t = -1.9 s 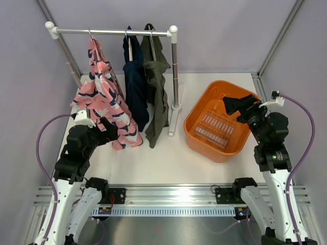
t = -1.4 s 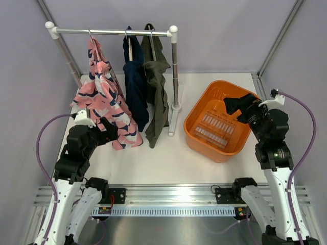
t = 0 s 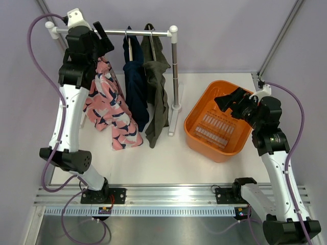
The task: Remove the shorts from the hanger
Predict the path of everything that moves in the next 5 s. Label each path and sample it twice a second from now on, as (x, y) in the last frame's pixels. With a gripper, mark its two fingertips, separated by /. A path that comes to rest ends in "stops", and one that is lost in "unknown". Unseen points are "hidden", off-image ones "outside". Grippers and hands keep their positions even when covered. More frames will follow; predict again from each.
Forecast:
pink patterned shorts: (107, 102) (107, 102) (107, 100) (109, 95) (107, 87) (113, 105) (107, 121) (123, 137) (135, 143) stops
pink hanger: (101, 64) (101, 64) (101, 62) (101, 58) (94, 51) (100, 78) (97, 96) (123, 120) (137, 125) (140, 124) (141, 122)
robot's left gripper: (90, 46)/(106, 39) (87, 53)/(101, 46) (95, 53)/(102, 50) (99, 52)/(99, 52) (94, 49)/(94, 49) (102, 74)/(103, 74) (95, 94)/(95, 94) (121, 120)/(122, 120) (136, 123)/(136, 123) (140, 121)/(140, 122) (141, 122)/(142, 122)
robot's right gripper: (216, 98)/(229, 104) (215, 99)/(229, 105) (215, 100)/(229, 106) (216, 101)/(229, 106) (216, 101)/(229, 106) (214, 102)/(227, 107) (210, 104)/(222, 107) (190, 107)/(203, 104) (161, 114)/(176, 109) (154, 109)/(170, 106) (164, 105)/(167, 104)

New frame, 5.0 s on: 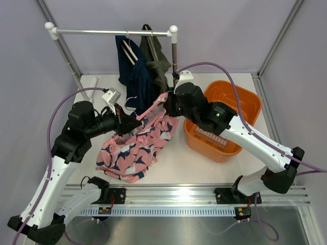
pink patterned shorts: (136, 143) (138, 141) (141, 140) (140, 145) (138, 147) (135, 149) (132, 153) (169, 136) (250, 101) (245, 97) (241, 92)
pink hanger: (142, 122) (142, 124) (143, 127) (143, 125) (144, 112) (137, 94) (124, 80) (120, 78) (122, 89) (124, 92) (126, 94)
navy shorts: (138, 84) (138, 85) (138, 85) (138, 85) (138, 86) (138, 87) (138, 89) (138, 90) stops
robot's left gripper: (141, 122)/(142, 122) (141, 125)/(141, 125) (141, 131)/(141, 131) (139, 131)/(139, 131) (139, 116)/(139, 116) (139, 98)/(140, 98) (117, 74)/(118, 74) (118, 80)/(118, 80) (123, 89)/(123, 89) (124, 93)/(124, 93) (126, 95)/(126, 95)
robot's right gripper: (165, 105)/(167, 104) (173, 95)/(173, 95) (180, 90)/(180, 90) (181, 100)/(181, 100) (170, 112)/(170, 112) (146, 131)/(146, 131) (140, 138)/(140, 138) (190, 76)/(190, 76) (319, 10)/(319, 10) outside (260, 27)/(260, 27)

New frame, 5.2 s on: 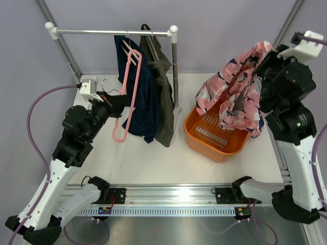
pink patterned shorts: (239, 91) (229, 115) (230, 118) (228, 119) stops
pink hanger: (127, 95) (128, 96) (123, 98) (116, 98) (109, 95) (104, 81) (103, 67) (104, 58) (106, 49) (107, 51) (106, 53)
robot's left gripper: (127, 95)/(127, 95) (129, 96)/(129, 96) (123, 98)/(124, 98) (113, 96)/(114, 96) (110, 90)/(110, 90) (108, 75)/(109, 75) (106, 62)/(106, 62) (102, 56)/(102, 56) (106, 46)/(107, 46) (108, 45)/(109, 45) (107, 46)/(109, 45)
robot's right gripper: (269, 51)/(269, 51) (239, 104)/(239, 104) (212, 113)/(215, 116) (197, 113)/(208, 118) (204, 98)/(217, 104) (206, 94)/(220, 98) (205, 95)/(219, 98) (204, 95)/(218, 98) stops

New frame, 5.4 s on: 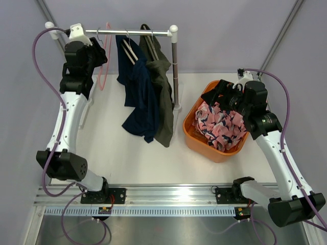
navy shorts: (139, 92) (139, 92) (139, 92) (139, 92) (139, 92) (138, 91) (137, 91) (136, 90) (134, 88) (128, 90) (125, 112)
cream hanger: (132, 57) (132, 57) (132, 57) (132, 57) (132, 57) (132, 56) (132, 56) (131, 55) (129, 54) (123, 59) (123, 88)
robot's left gripper: (95, 53)/(103, 50) (100, 48)/(111, 46) (121, 46)/(132, 44) (127, 49)/(137, 47) (129, 51)/(138, 49) (129, 50)/(132, 49) (127, 51)/(130, 50) (129, 50)/(130, 50) (128, 49)/(128, 49) (120, 53)/(120, 53) (122, 79)/(123, 79)
robot's right gripper: (202, 96)/(216, 99) (203, 97)/(217, 100) (205, 100)/(219, 103) (205, 102)/(219, 104) (206, 103)/(220, 106) stops

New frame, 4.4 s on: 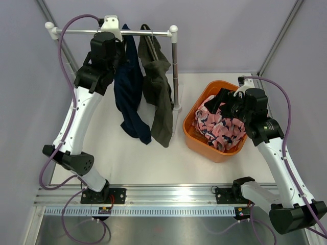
navy shorts: (129, 87) (124, 104) (126, 134) (126, 145) (126, 148) (125, 149) (124, 149) (123, 149) (124, 150) (128, 153) (156, 139)
cream hanger: (123, 55) (123, 78) (126, 117) (128, 131) (129, 135) (128, 134) (126, 134) (125, 134) (126, 127) (126, 111) (122, 98)
robot's left gripper: (121, 50)/(121, 50) (121, 73)/(122, 73) (130, 117)/(130, 117) (133, 125)/(134, 125) (134, 128)/(135, 128) (133, 128)/(133, 128) (131, 130)/(131, 130) (125, 132)/(125, 132) (122, 129)/(122, 129) (123, 112)/(123, 112) (115, 98)/(116, 98)
robot's right gripper: (205, 104)/(220, 107) (206, 105)/(220, 107) (184, 114)/(198, 110) (150, 122)/(165, 117) (143, 120)/(158, 114) (143, 119)/(152, 116) (148, 115)/(148, 115) (154, 106)/(154, 106) (154, 110)/(154, 110) (134, 134)/(134, 134) (156, 100)/(156, 100)

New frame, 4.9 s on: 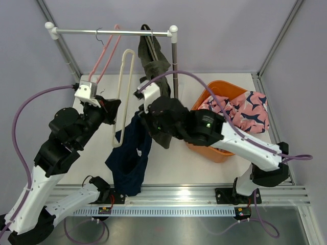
pink patterned shorts: (232, 118) (232, 118) (228, 119) (225, 120) stops
navy shorts: (130, 153) (230, 100) (240, 79) (234, 76) (228, 99) (224, 112) stops
cream hanger: (123, 98) (121, 100) (123, 102) (127, 105) (130, 107) (131, 108) (128, 108) (124, 105) (121, 88) (118, 74) (118, 60)
robot's left gripper: (119, 100)/(120, 100) (116, 101)/(116, 101) (122, 104)/(122, 104) (125, 106)/(125, 107) (128, 108)/(128, 108) (129, 108)/(130, 108) (125, 107)/(126, 107) (121, 103)/(121, 103) (119, 85)/(120, 85) (117, 68)/(117, 68) (117, 53)/(117, 53)
robot's right gripper: (142, 120)/(142, 120) (270, 24)/(270, 24) outside (242, 5)/(242, 5) (242, 52)/(242, 52) (225, 99)/(225, 99) (208, 101)/(222, 109) (209, 85)/(223, 92) (208, 81)/(221, 87) stops

